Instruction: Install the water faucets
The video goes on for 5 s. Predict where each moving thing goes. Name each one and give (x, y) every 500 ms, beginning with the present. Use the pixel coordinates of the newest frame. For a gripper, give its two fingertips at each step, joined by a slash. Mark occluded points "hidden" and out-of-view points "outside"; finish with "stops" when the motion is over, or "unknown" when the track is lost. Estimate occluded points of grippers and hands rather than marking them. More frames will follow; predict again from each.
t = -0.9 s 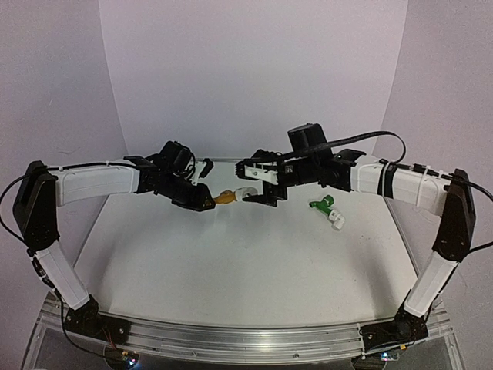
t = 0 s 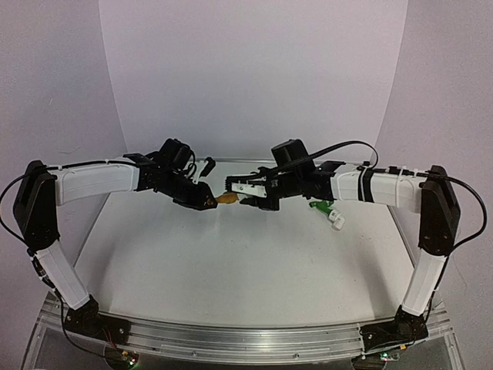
orange faucet with white elbow fitting: (236, 197) (229, 183) (222, 179) (217, 176) (227, 184) (235, 194) (238, 185) (244, 171) (268, 213) (271, 220) (271, 220)
left gripper: (217, 204)/(216, 200) (210, 192)/(208, 187) (201, 187)/(199, 183) (195, 183)/(192, 179) (204, 189)/(203, 185) (213, 197)/(212, 192) (213, 192)/(211, 188) (209, 184)/(206, 181) (206, 176)/(203, 172) (204, 171)/(202, 168) (173, 153)/(174, 137)
right gripper: (240, 202)/(240, 185) (236, 189)/(242, 180) (241, 177)/(245, 171) (246, 167)/(247, 164) (241, 186)/(243, 171) (236, 206)/(238, 179) (239, 196)/(242, 180) (243, 178)/(249, 172) (262, 214)/(268, 207) (279, 212)/(281, 193) (310, 175)/(305, 156)

